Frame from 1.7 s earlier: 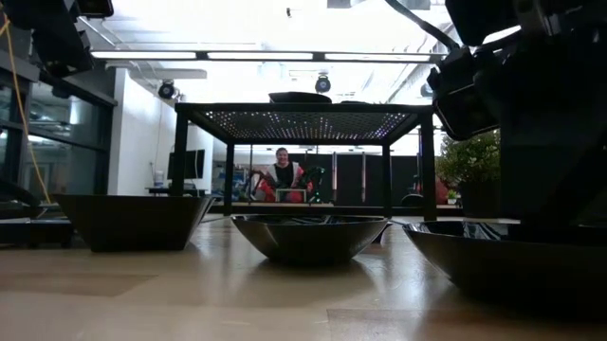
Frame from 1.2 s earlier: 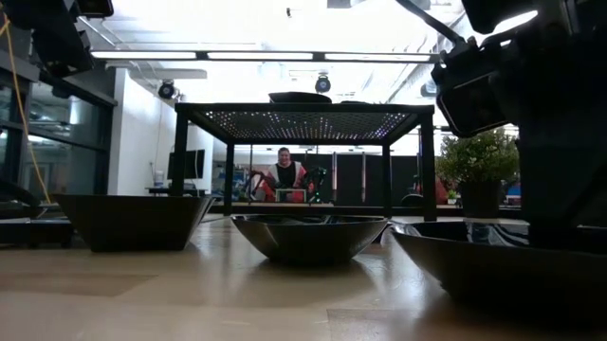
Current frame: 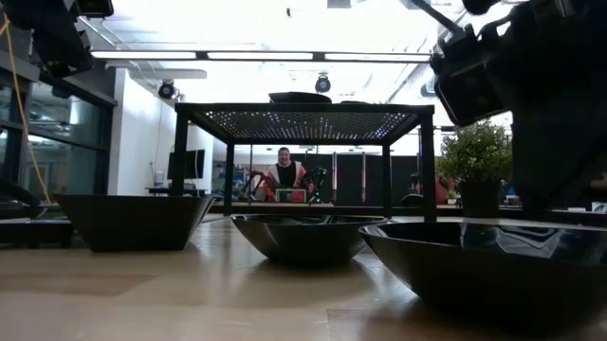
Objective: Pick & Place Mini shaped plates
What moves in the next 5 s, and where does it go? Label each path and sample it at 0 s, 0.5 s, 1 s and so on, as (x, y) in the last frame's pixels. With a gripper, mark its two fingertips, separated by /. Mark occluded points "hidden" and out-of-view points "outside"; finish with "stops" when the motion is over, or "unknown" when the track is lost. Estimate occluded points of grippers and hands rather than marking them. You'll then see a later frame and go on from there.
black teardrop-shaped dish: (499, 266) (499, 266) (499, 266) (492, 261) (464, 195) (404, 46) (334, 30) (318, 47) (313, 59) (295, 77) (294, 86)
robot's right gripper: (524, 196)/(528, 206) (508, 186)/(525, 221) (483, 222)/(502, 259) (490, 242)/(496, 253) (483, 211)/(484, 212) (423, 79)/(423, 79) (355, 57)/(355, 58) (336, 63)/(336, 63) (345, 66)/(345, 66) (318, 83)/(319, 83) (328, 85)/(329, 85)

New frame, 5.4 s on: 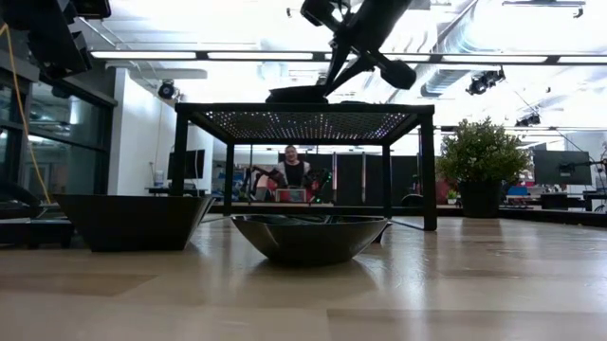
robot's left gripper: (82, 70)/(72, 51) (82, 70)/(72, 51) (82, 70)/(72, 51) (82, 70)/(72, 51) (80, 71)/(70, 52) (78, 74)/(67, 55) (78, 74)/(68, 55) (78, 74)/(68, 55) (78, 74)/(69, 54) (93, 67)/(85, 48) (100, 68)/(95, 49)
robot's right gripper: (324, 95)/(324, 95) (322, 95)/(322, 95) (321, 97)/(322, 98) (319, 95)/(324, 99) (315, 93)/(322, 98) (320, 66)/(329, 75) (325, 24)/(333, 37) outside/(344, 9) outside/(389, 11) (418, 18)/(430, 33) (423, 112)/(441, 129)

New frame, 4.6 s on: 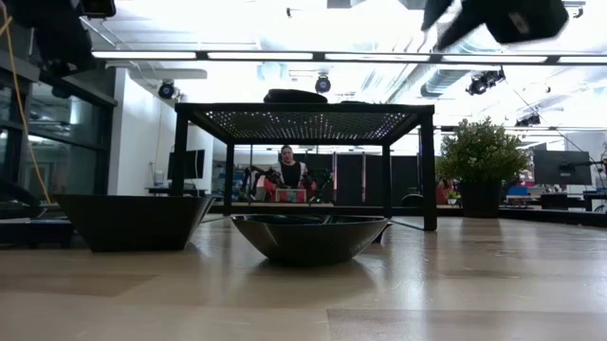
black curved bowl: (310, 239) (310, 239) (310, 239) (310, 239) (310, 239) (310, 239) (310, 239) (305, 239) (301, 239) stops
small black square dish: (357, 231) (357, 231) (357, 231) (357, 231) (357, 231) (357, 231) (354, 231) (342, 206) (330, 182) (318, 157) (319, 42)
robot's left gripper: (96, 67)/(89, 49) (100, 68)/(94, 50) (96, 64)/(85, 46) (96, 65)/(86, 46) (96, 64)/(85, 46) (96, 64)/(86, 46) (97, 65)/(88, 47) (98, 65)/(88, 47) (99, 63)/(89, 45) (101, 58)/(91, 38) (134, 39)/(125, 17)
robot's right gripper: (424, 33)/(437, 50) (411, 122)/(429, 138) (386, 186)/(404, 200) (377, 206)/(395, 220) (377, 213)/(394, 226) (374, 214)/(390, 227) (366, 228)/(381, 239) (370, 231)/(373, 234) (352, 214)/(352, 214) (332, 171)/(333, 171) (328, 58)/(328, 59)

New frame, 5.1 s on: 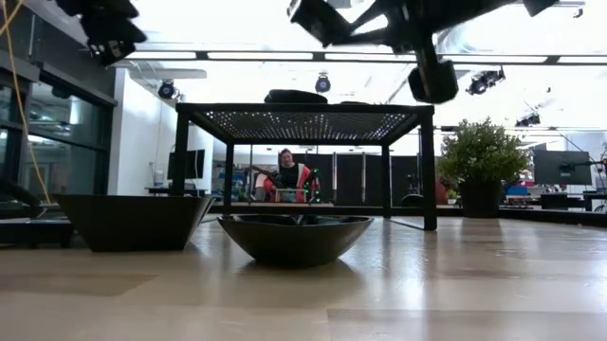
small black square dish: (320, 20) (321, 0) (318, 12) (320, 12) (307, 24) (298, 33) (294, 38) (292, 43) stops
robot's left gripper: (145, 38)/(137, 16) (192, 12)/outside (227, 25)/(228, 2) (257, 13)/outside (258, 9)/outside (252, 31)/(259, 21) (264, 40)/(272, 32) (267, 43)/(276, 35) (277, 51)/(285, 43) (274, 52)/(282, 45) (279, 46)/(280, 44)
robot's right gripper: (330, 43)/(330, 44) outside/(330, 0) (329, 26)/(329, 27) (333, 13)/(333, 13) (309, 23)/(310, 24) (310, 32)/(310, 32) (305, 40)/(305, 40) (302, 41)/(302, 41) stops

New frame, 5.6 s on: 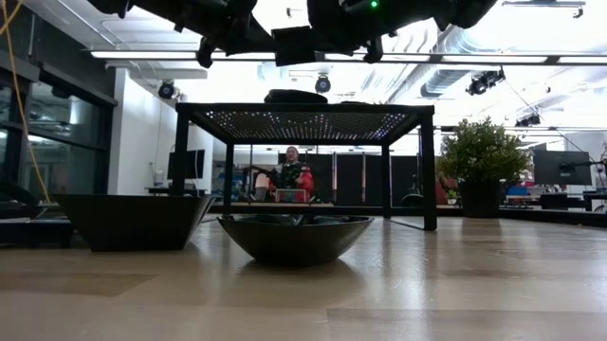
small black square dish: (294, 45) (292, 41) (274, 36) (252, 40) (242, 59) (234, 76) (235, 97) (241, 108) stops
robot's left gripper: (279, 45)/(280, 45) (279, 43)/(279, 43) (261, 40)/(261, 40) (234, 33)/(234, 33) (230, 51)/(230, 51) (219, 76)/(219, 75) (225, 97)/(225, 97) (235, 109)/(235, 109) (240, 108)/(240, 108) (238, 111)/(238, 111) (235, 114)/(235, 114)
robot's right gripper: (300, 45)/(304, 47) (300, 32)/(311, 39) outside/(328, 9) outside/(347, 4) outside/(350, 6) (348, 11)/(356, 23) stops

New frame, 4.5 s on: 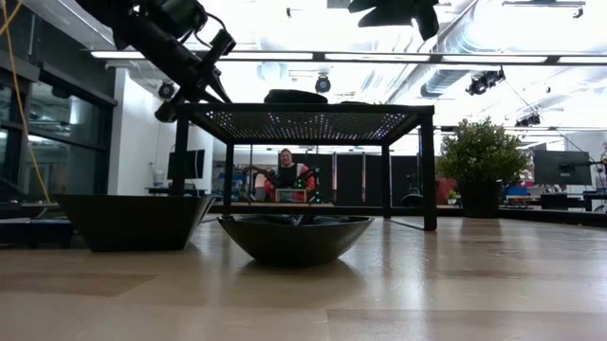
robot's left gripper: (238, 111)/(238, 111) (235, 114)/(235, 114) (235, 113)/(235, 112) (235, 112)/(241, 104) (234, 99)/(239, 91) (227, 70)/(231, 61) (226, 49)/(229, 38) (216, 29)/(219, 15) (201, 5)/outside outside outside
robot's right gripper: (348, 12)/(355, 24) (348, 12)/(355, 24) (348, 13)/(355, 25) (348, 13)/(355, 25) (348, 12)/(355, 25) (348, 13)/(355, 25) (350, 14)/(358, 27) (385, 2)/(389, 18) outside/(418, 2) outside outside/(427, 5)

